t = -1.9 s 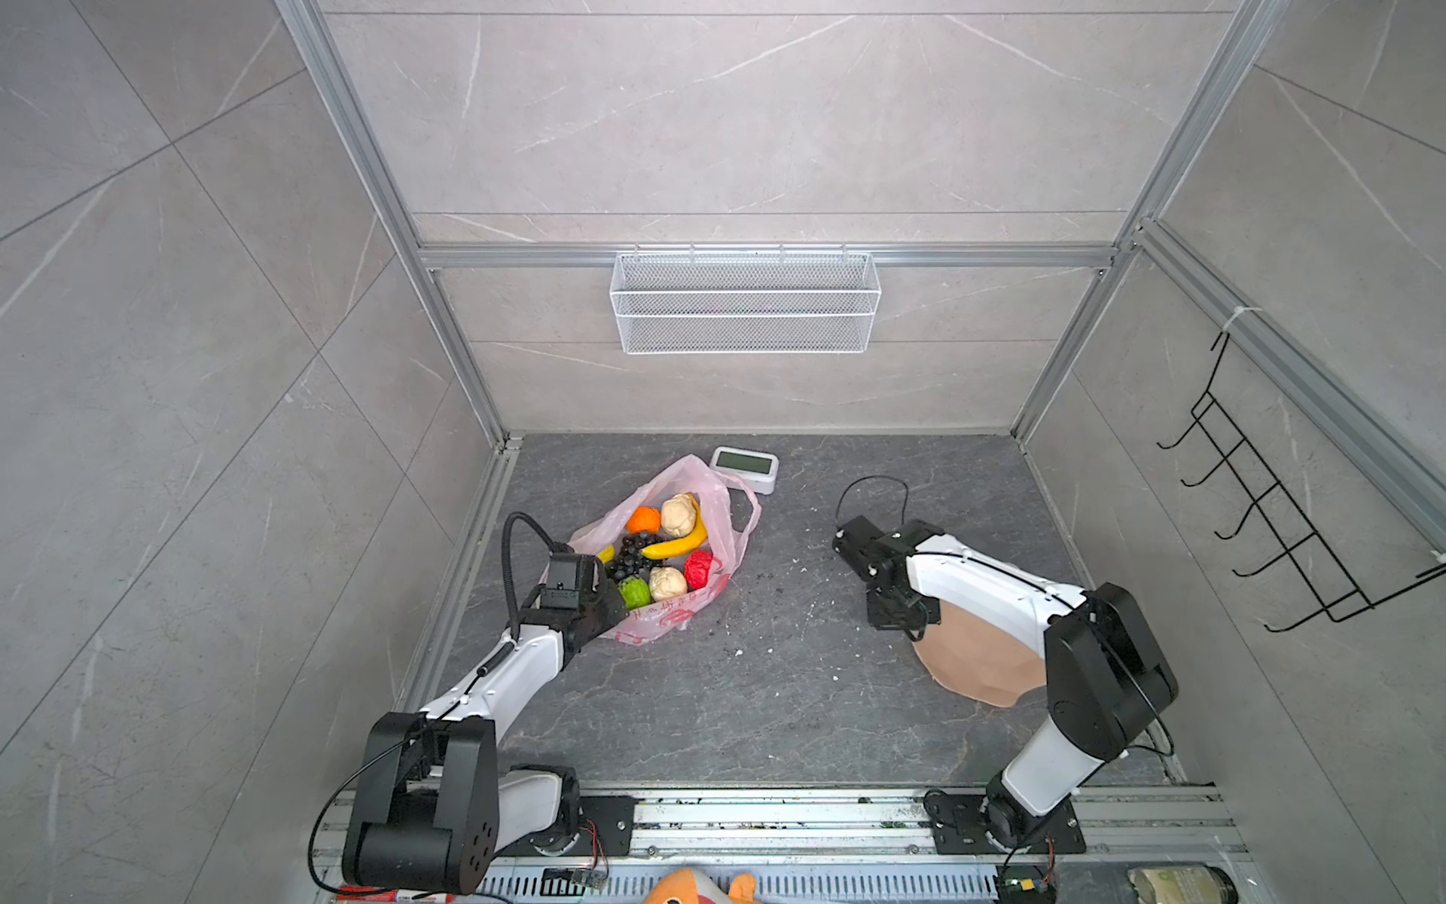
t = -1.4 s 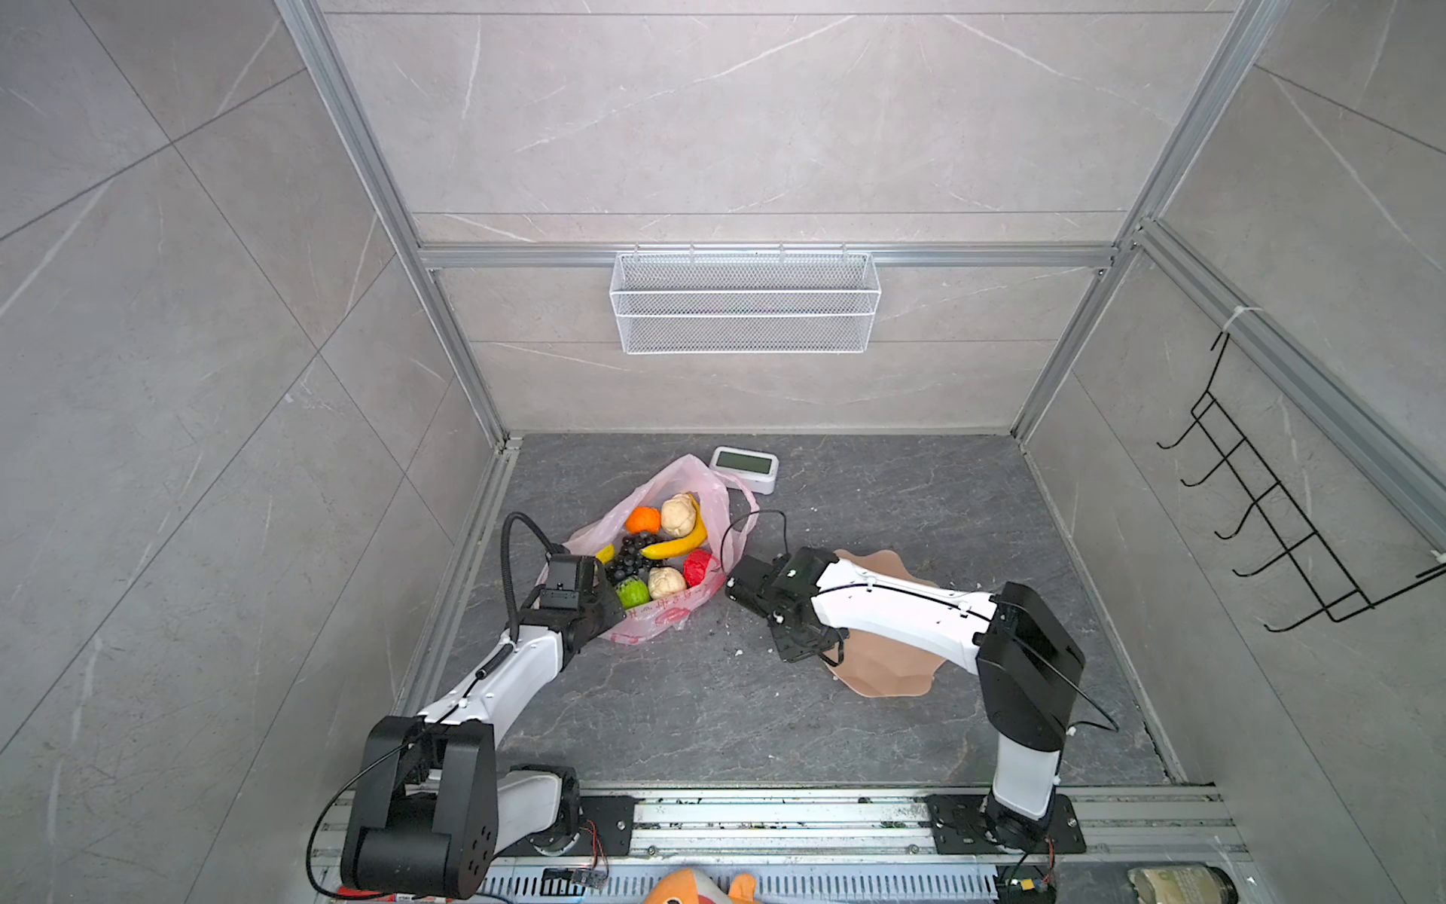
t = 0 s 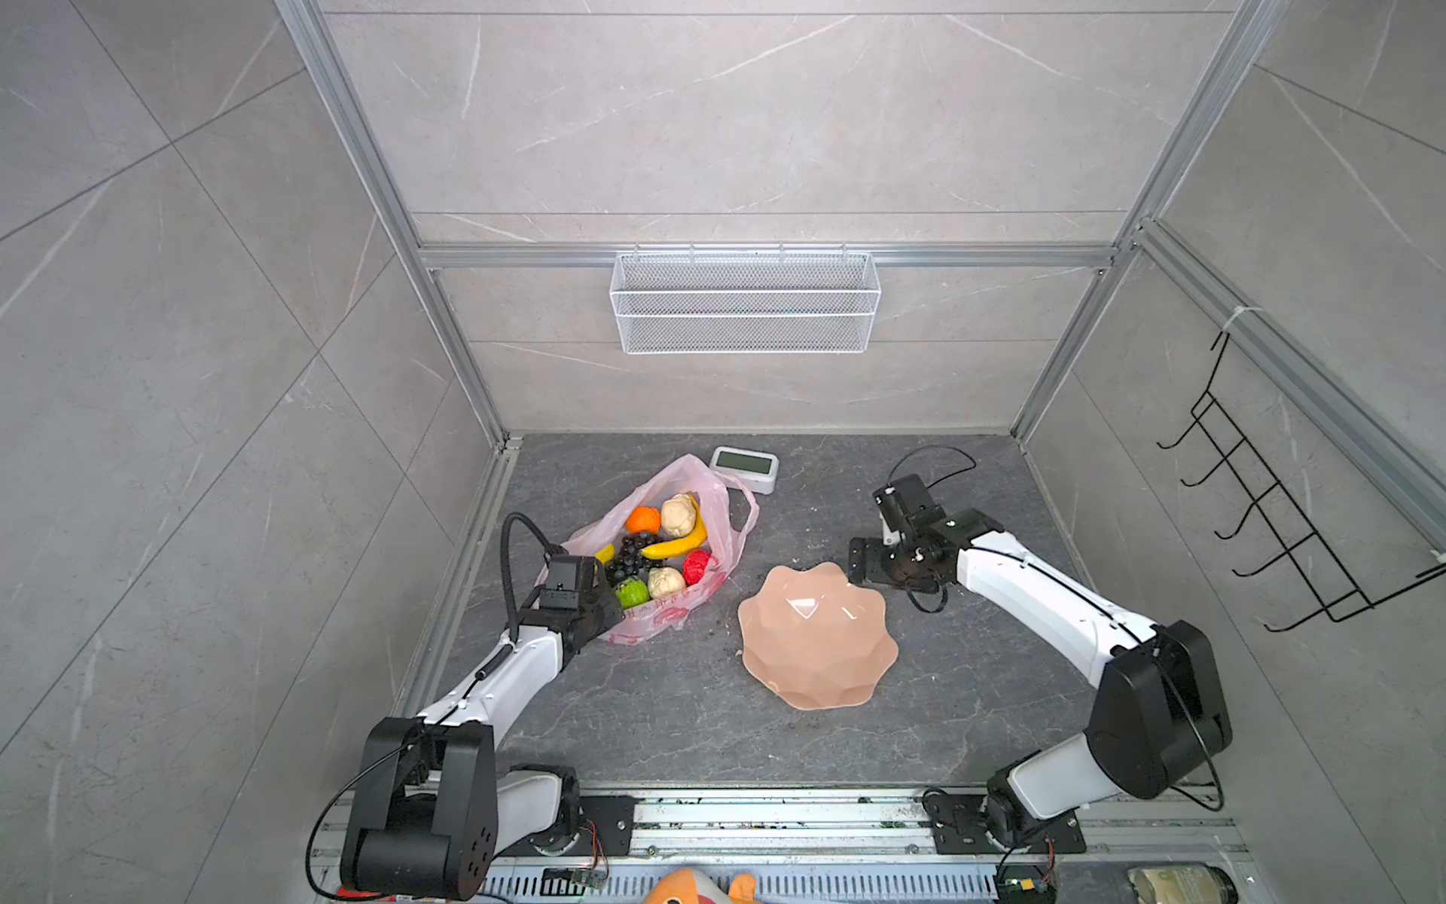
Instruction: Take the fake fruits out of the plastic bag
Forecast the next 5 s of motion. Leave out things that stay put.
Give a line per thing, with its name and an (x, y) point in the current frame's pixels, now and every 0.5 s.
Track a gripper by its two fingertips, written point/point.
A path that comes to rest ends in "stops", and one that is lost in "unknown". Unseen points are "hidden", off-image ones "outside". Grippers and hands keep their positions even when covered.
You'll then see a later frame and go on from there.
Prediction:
left gripper: (601, 606)/(610, 612) (599, 607)/(608, 613) (598, 607)/(607, 614) (594, 618)/(603, 625) stops
right gripper: (854, 579)/(856, 545) (829, 572)/(831, 539) (804, 566)/(806, 532) (737, 562)/(737, 528) (664, 571)/(661, 538) (662, 589)/(657, 558) (639, 593)/(637, 564) (637, 603)/(664, 590) (636, 612)/(667, 600) (633, 619)/(664, 606) (636, 612)/(658, 591)

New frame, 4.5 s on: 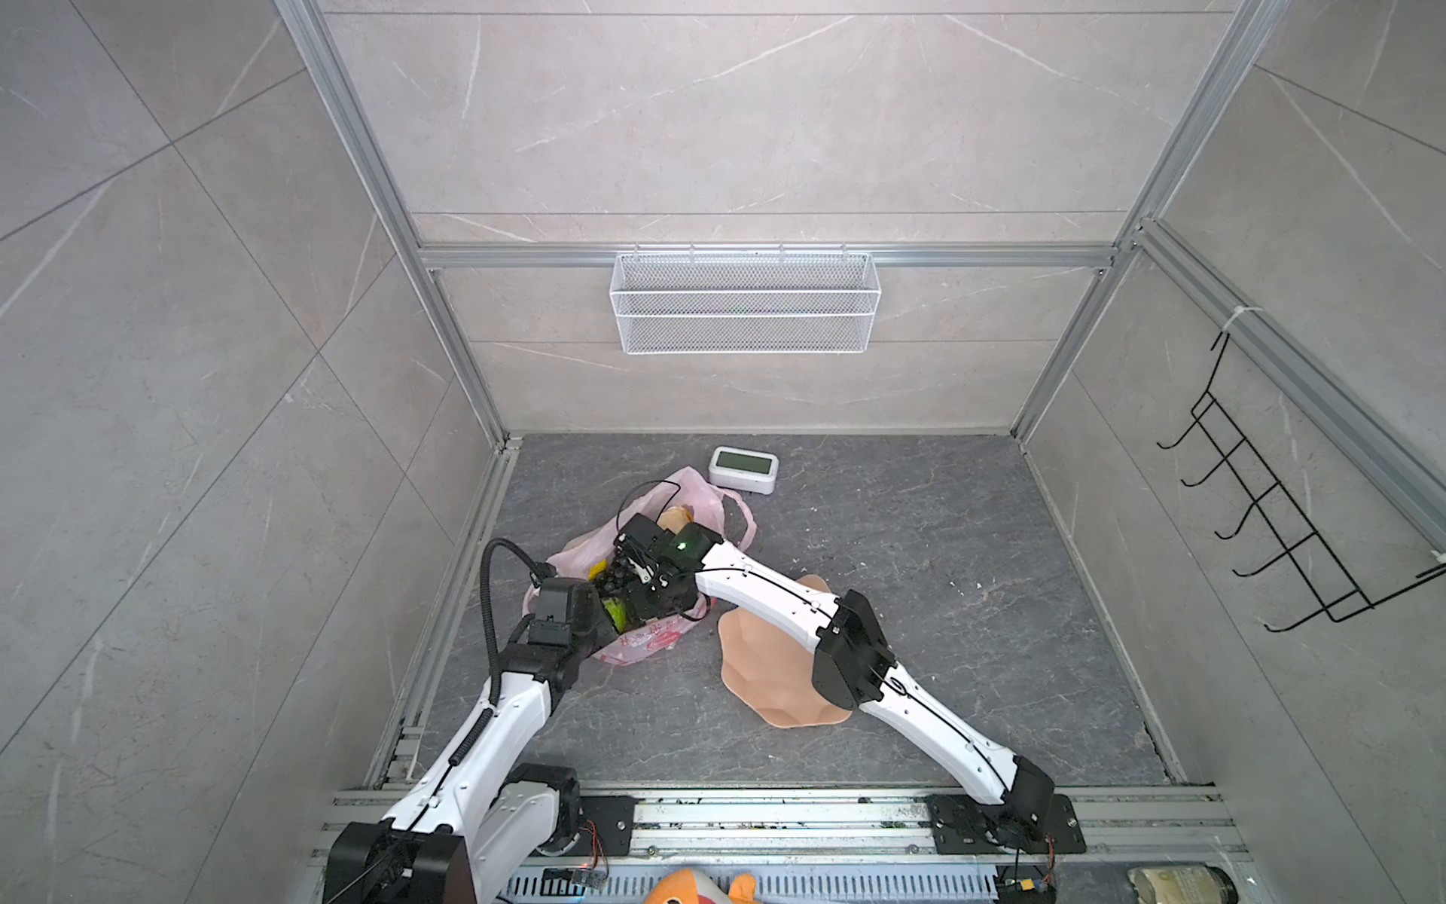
beige pear with stem: hidden hidden (682, 581) (741, 585) (767, 592) hidden hidden hidden hidden (786, 633) (786, 633)
right gripper: (633, 619)/(664, 606) (636, 612)/(658, 591) (673, 605)/(690, 574) (730, 608)/(753, 582) (756, 614)/(781, 591) (756, 621)/(783, 599) (755, 628)/(784, 606) (757, 628)/(793, 603) (723, 606)/(746, 576) (662, 572)/(664, 533) (655, 551)/(668, 518)

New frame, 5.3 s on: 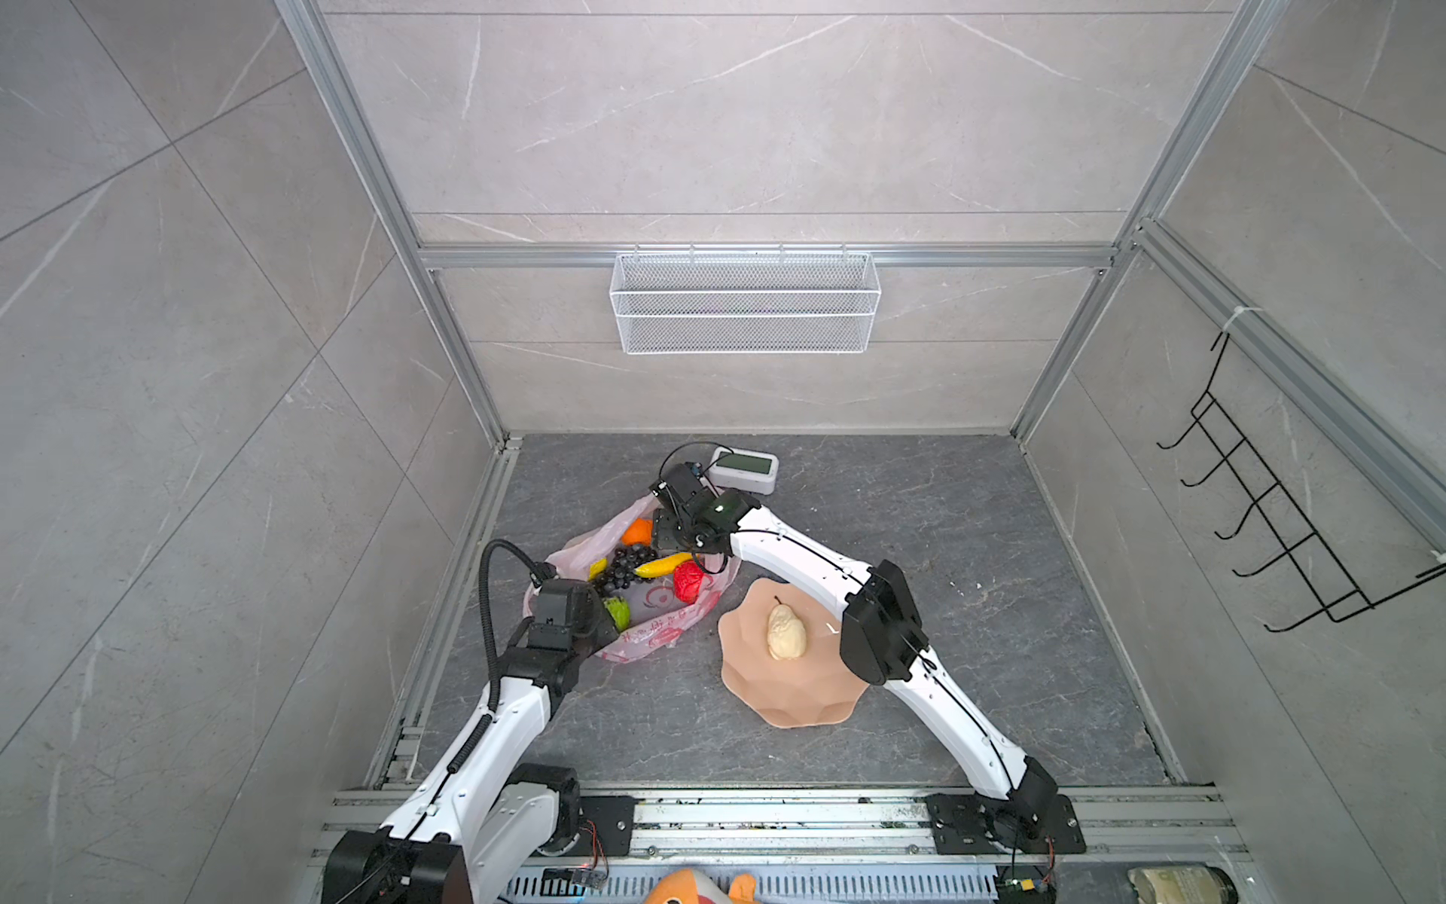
lumpy beige fruit: hidden hidden (670, 532) (669, 533) (670, 533) (673, 531) (713, 549) (783, 575) (816, 606) (827, 617) (824, 620)
right gripper: (655, 545)/(676, 520) (655, 536)/(680, 518) (650, 532)/(683, 527) (649, 531)/(685, 532) (655, 536)/(681, 528) (663, 546)/(672, 517) (702, 567)/(722, 541) (768, 591)/(798, 572) (798, 619)/(829, 603) (809, 631)/(840, 615) (808, 635)/(838, 617)

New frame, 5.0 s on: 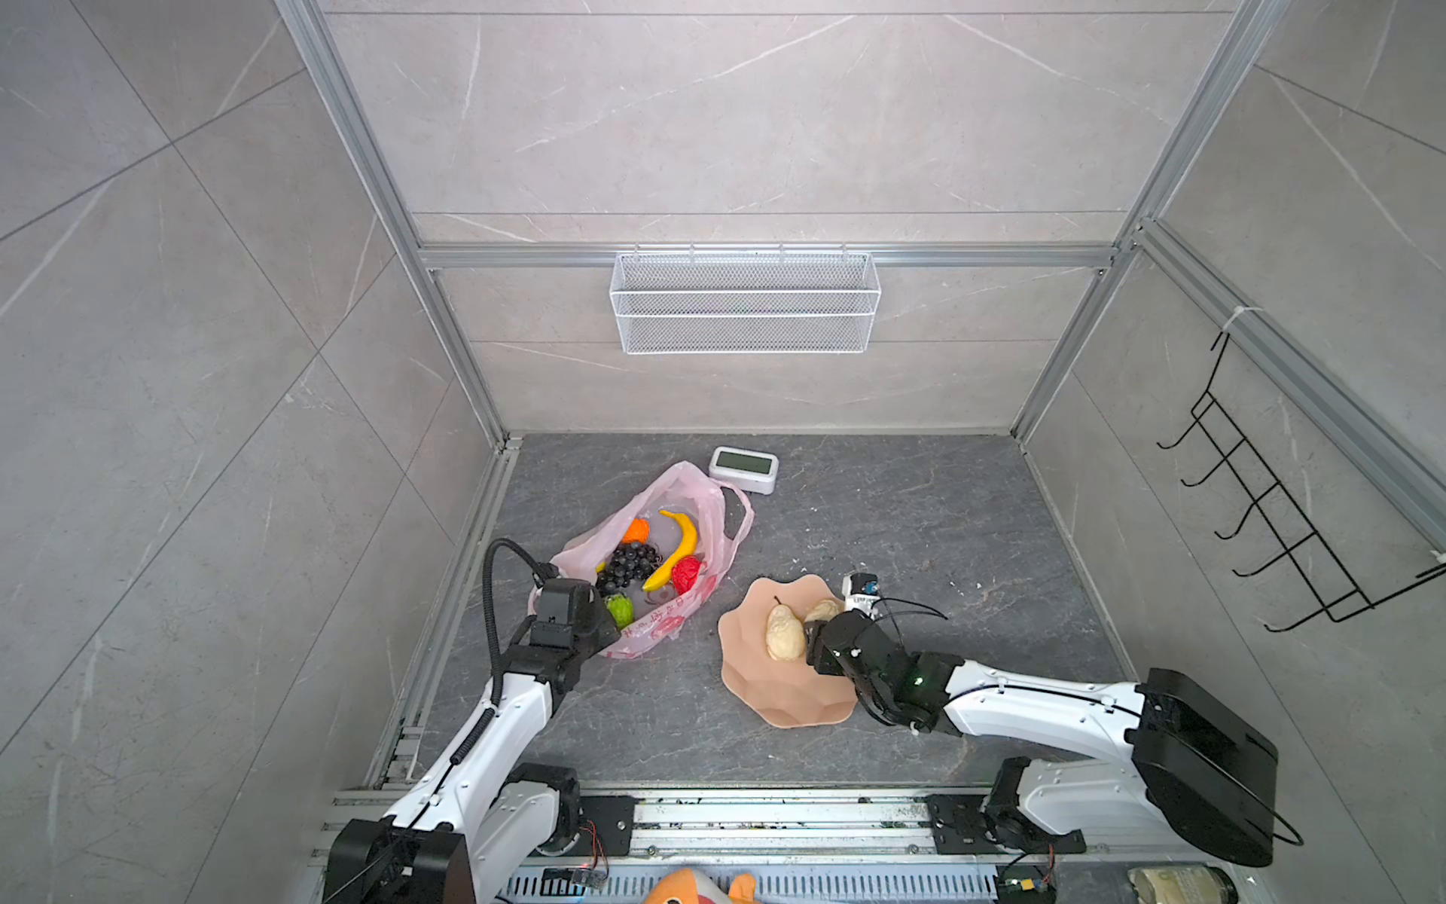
lumpy beige fruit: (825, 619) (820, 624) (813, 619) hidden (811, 649) stops
left gripper: (596, 626)/(606, 633) (596, 626)/(606, 633) (596, 626)/(606, 633) (596, 625)/(607, 632) (591, 620)/(611, 631) (588, 587)/(611, 597) (611, 540)/(630, 546) (598, 541)/(611, 546) (579, 576)/(588, 581) (578, 590)/(587, 595) (578, 594)/(587, 598)
right gripper: (809, 635)/(838, 617) (802, 635)/(834, 621) (794, 631)/(827, 617) (789, 629)/(820, 615) (781, 621)/(798, 592) (744, 607)/(746, 572) (715, 602)/(714, 566) (666, 607)/(666, 570) (621, 615)/(634, 589) (611, 633)/(640, 616) (608, 641)/(645, 625)

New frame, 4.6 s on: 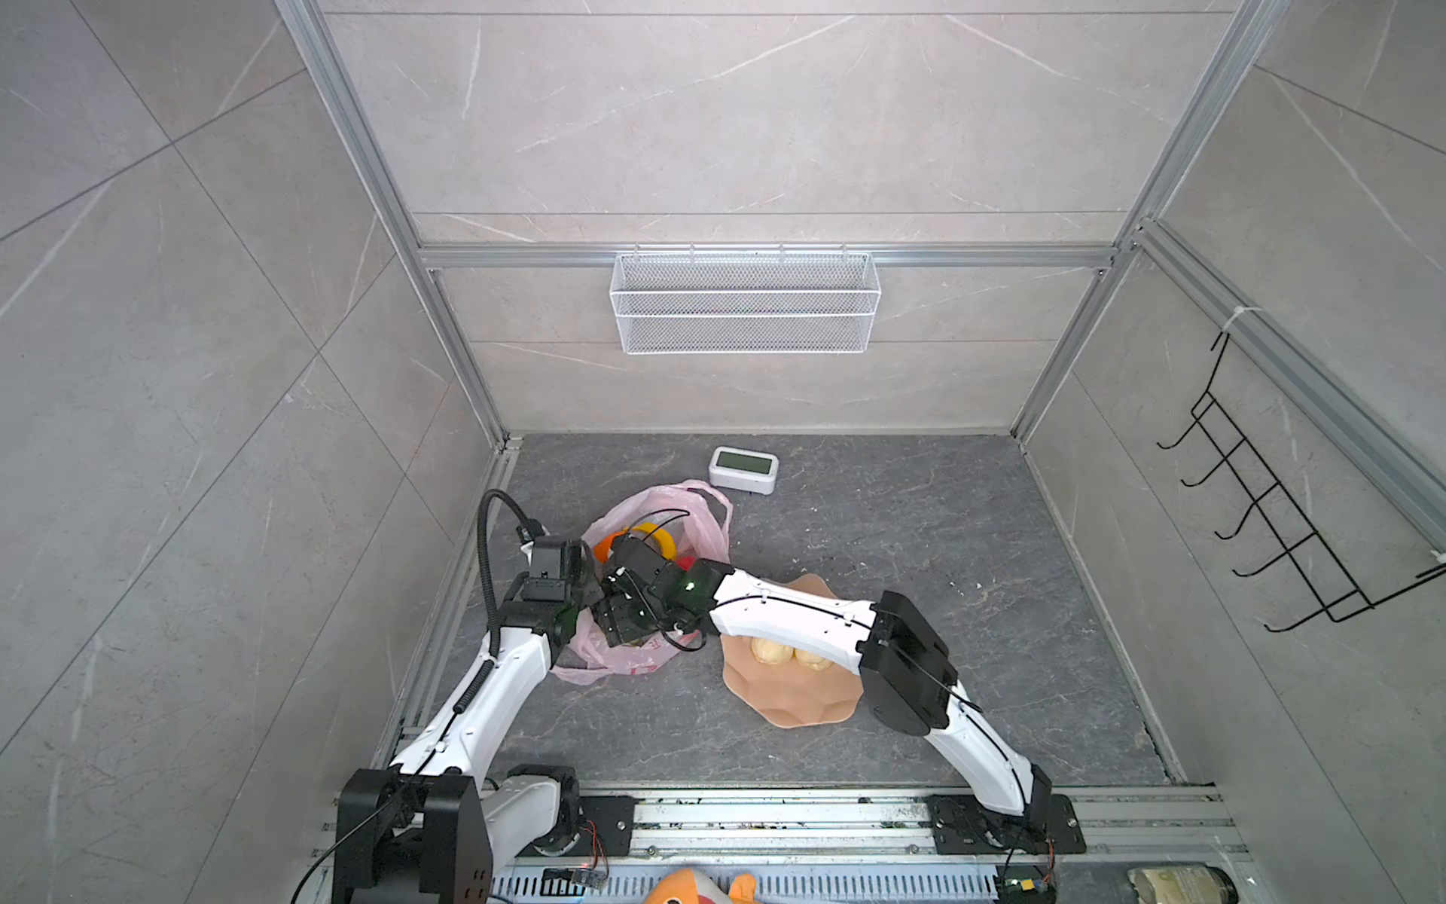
bumpy green fruit: hidden (630, 631) (631, 631) (641, 625) (690, 618) (760, 635) (791, 663) (817, 686) stops
right gripper: (610, 637)/(642, 621) (608, 642)/(646, 626) (609, 644)/(647, 628) (621, 639)/(657, 621) (671, 632)/(705, 613) (740, 651)/(774, 627) (771, 680)/(806, 653) (796, 704)/(832, 675) stops

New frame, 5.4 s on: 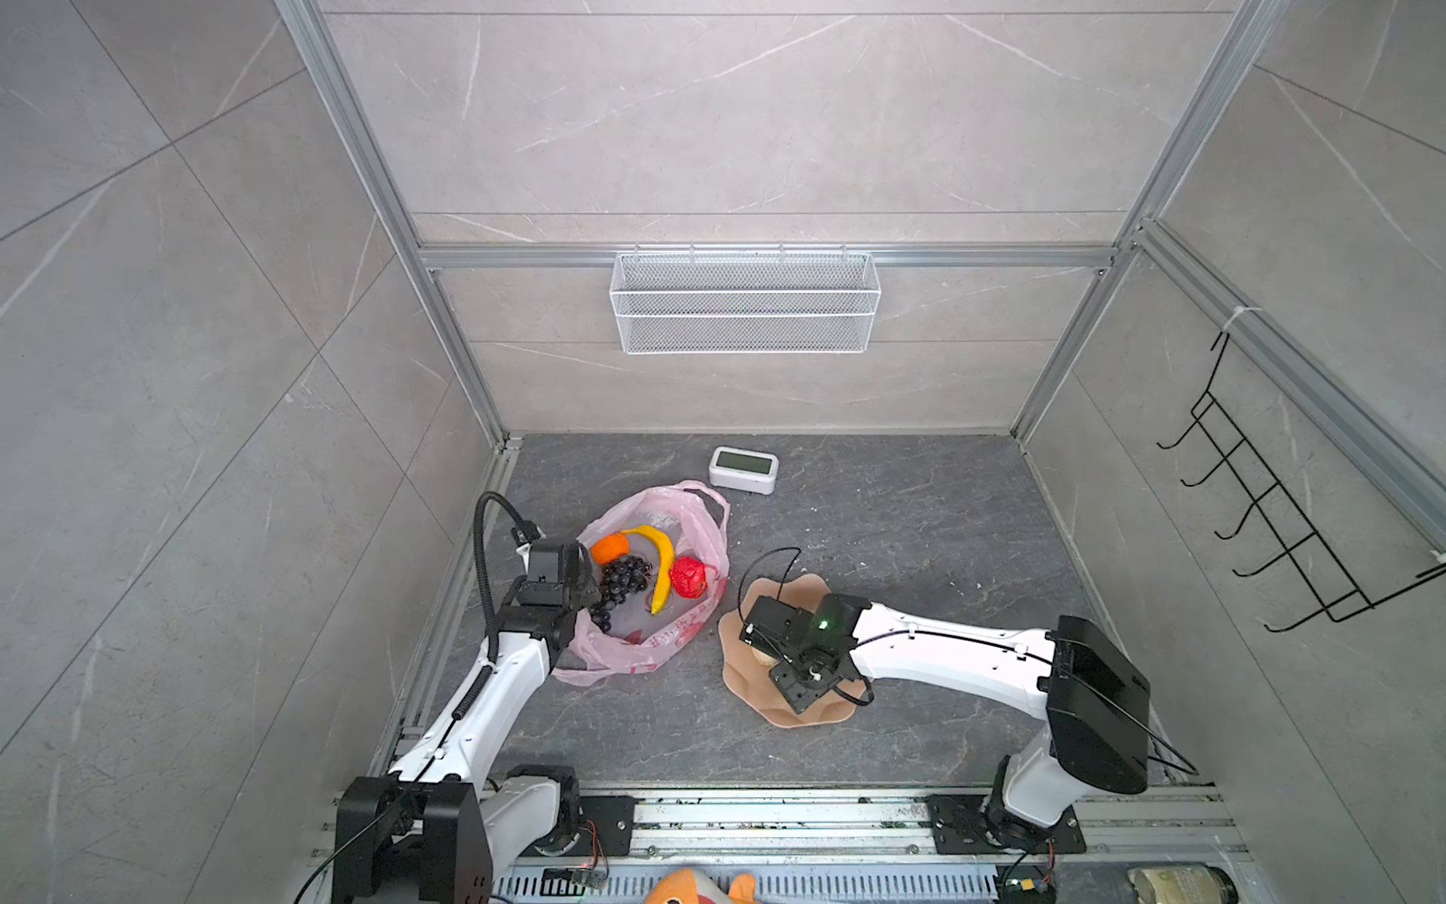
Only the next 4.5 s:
right gripper: (798, 707)/(829, 680) (791, 705)/(825, 685) (782, 699)/(822, 681) (731, 643)/(768, 627) (652, 602)/(688, 590) (655, 597)/(691, 588) (660, 588)/(698, 583) (664, 583)/(703, 579) stops

